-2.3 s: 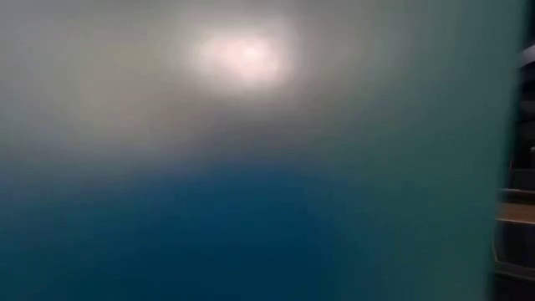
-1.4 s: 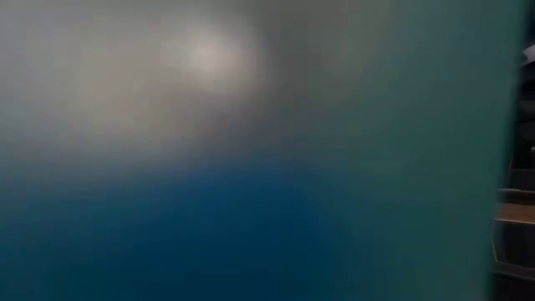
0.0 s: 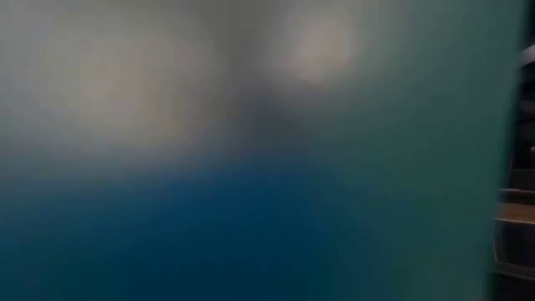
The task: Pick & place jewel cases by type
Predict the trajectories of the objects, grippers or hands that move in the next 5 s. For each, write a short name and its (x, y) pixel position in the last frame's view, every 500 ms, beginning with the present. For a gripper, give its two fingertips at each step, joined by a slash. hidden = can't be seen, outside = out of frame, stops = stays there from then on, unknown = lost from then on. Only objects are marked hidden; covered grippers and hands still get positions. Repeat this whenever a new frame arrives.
robot's left gripper: (306, 167)/(328, 150) (309, 173)/(332, 155) (302, 185)/(325, 170) (296, 186)/(320, 171) (273, 183)/(297, 170) (275, 183)/(299, 171) (294, 198)/(318, 184) (301, 198)/(325, 182) (300, 198)/(324, 183) (302, 197)/(326, 181) (306, 195)/(330, 178)
robot's right gripper: (426, 184)/(426, 184) (428, 204)/(428, 204) (404, 198)/(404, 198) (408, 201)/(408, 201) (402, 196)/(402, 196) (399, 195)/(399, 195) (394, 192)/(394, 192) (391, 188)/(391, 188) (413, 191)/(413, 191) (406, 209)/(406, 209) (404, 208)/(404, 208)

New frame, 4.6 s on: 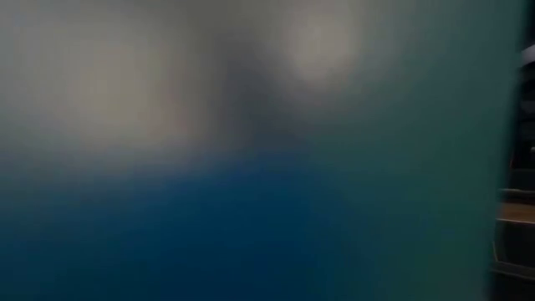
robot's left gripper: (304, 197)/(328, 180) (306, 194)/(330, 178) (306, 190)/(329, 175) (330, 127)/(347, 107) (335, 120)/(352, 99) (270, 172)/(291, 162) (268, 192)/(291, 180) (290, 202)/(313, 186) (296, 194)/(319, 178) (298, 183)/(319, 167) (312, 138)/(330, 120)

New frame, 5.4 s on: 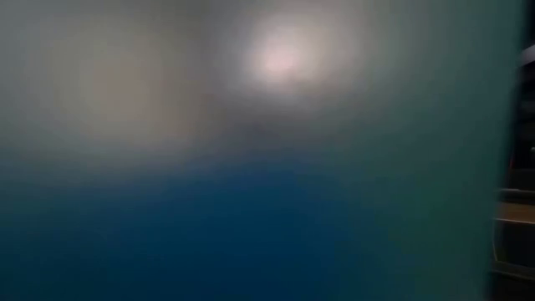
robot's left gripper: (317, 143)/(335, 124) (330, 137)/(337, 129) (328, 138)/(331, 135) (319, 146)/(321, 144) (315, 116)/(317, 114) (310, 45)/(312, 42) outside outside outside outside outside
robot's right gripper: (391, 202)/(391, 202) (392, 202)/(392, 202) (393, 202)/(393, 202) (402, 183)/(402, 183) (396, 155)/(396, 155) (408, 149)/(408, 149) (391, 110)/(391, 110) (392, 97)/(392, 97) stops

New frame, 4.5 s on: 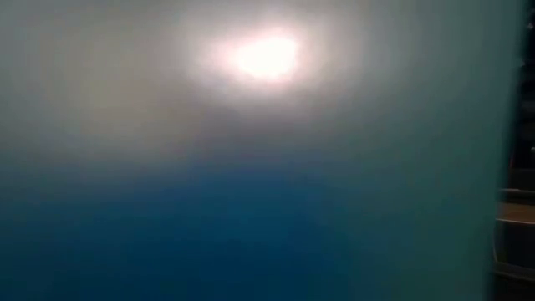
robot's left gripper: outside outside outside outside outside outside outside (287, 51)/(289, 49) (276, 99)/(278, 98) (288, 123)/(290, 122) (300, 139)/(302, 137)
robot's right gripper: (392, 95)/(392, 95) (392, 95)/(392, 95) (392, 95)/(392, 95) (392, 95)/(392, 95) (392, 95)/(392, 95) (392, 95)/(392, 95) (388, 88)/(388, 88) (385, 84)/(385, 84) (383, 87)/(383, 87) stops

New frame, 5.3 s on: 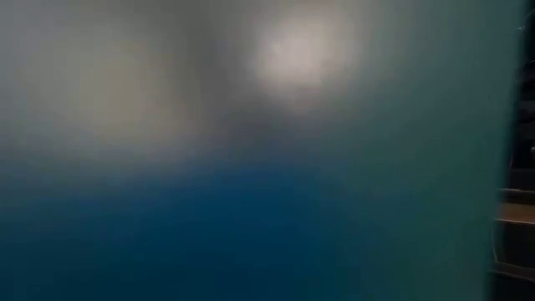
translucent teal container: (253, 150) (253, 150) (253, 150) (253, 150) (253, 150) (253, 150) (253, 150) (253, 150) (205, 149) (167, 149) (164, 149)
black jewel case: (497, 247) (497, 247) (497, 247) (497, 247) (497, 247) (497, 247) (497, 247) (497, 247) (465, 242) (419, 230) (392, 215)
robot's left gripper: (300, 140)/(302, 138) (298, 141)/(304, 136) (293, 133)/(307, 119) (310, 111)/(324, 94) (314, 19)/(322, 3) (285, 12)/(285, 11) (276, 23)/(276, 23) stops
robot's right gripper: (383, 88)/(382, 89) (384, 89)/(384, 90) (388, 93)/(387, 94) (390, 91)/(389, 92) (415, 59)/(414, 59) (475, 49)/(474, 50) outside outside (525, 247)/(522, 247) (443, 243)/(442, 243) (435, 227)/(434, 227)

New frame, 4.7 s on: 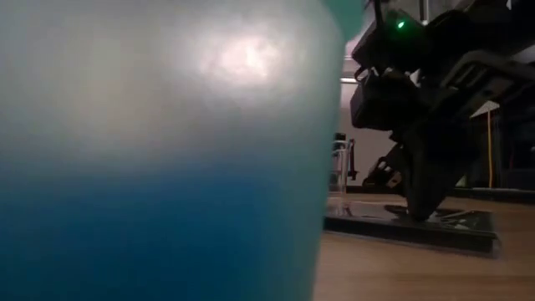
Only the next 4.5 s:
black jewel case: (403, 224) (384, 209) (367, 205) (364, 204) (364, 204) (356, 204) (350, 203) hidden hidden hidden
robot's left gripper: (276, 20)/(276, 20) (279, 23)/(279, 23) (280, 23)/(280, 23) (274, 41)/(274, 41) (273, 60)/(273, 60) (274, 57)/(274, 57) (274, 55)/(274, 55) (275, 53)/(275, 52) (274, 53)/(275, 53) (263, 50)/(263, 50)
robot's right gripper: (429, 237)/(428, 238) (419, 209)/(418, 209) (341, 166)/(341, 167) (406, 182)/(406, 182) (464, 172)/(463, 173) (439, 209)/(438, 209) (367, 205)/(366, 205) (316, 203)/(316, 203) (301, 175)/(301, 175) (346, 130)/(346, 130)

